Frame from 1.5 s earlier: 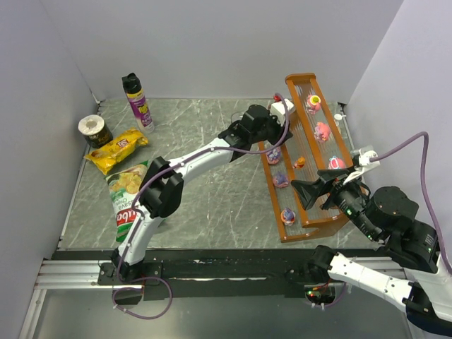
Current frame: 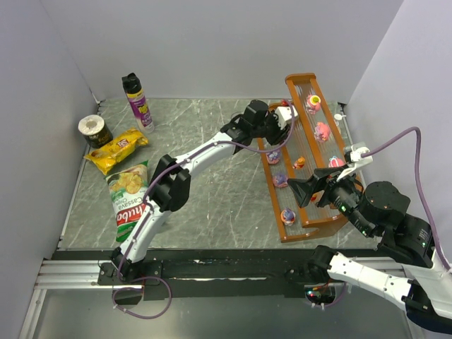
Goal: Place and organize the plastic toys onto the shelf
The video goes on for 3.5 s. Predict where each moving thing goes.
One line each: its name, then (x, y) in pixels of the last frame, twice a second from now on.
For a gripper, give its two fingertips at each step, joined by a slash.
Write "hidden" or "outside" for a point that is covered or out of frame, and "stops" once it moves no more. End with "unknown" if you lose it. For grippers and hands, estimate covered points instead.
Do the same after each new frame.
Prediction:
robot's left gripper: (286, 130)/(289, 137) (286, 131)/(290, 138) (285, 129)/(289, 138) (284, 128)/(290, 140) (279, 127)/(288, 147) (256, 152)/(267, 170) (216, 167)/(236, 178) (162, 167)/(186, 170)
robot's right gripper: (286, 177)/(312, 168) (287, 176)/(313, 167) (286, 176)/(313, 167) (286, 176)/(313, 167) (286, 175)/(313, 166) (289, 176)/(316, 169) (294, 176)/(320, 170) (298, 176)/(325, 171)

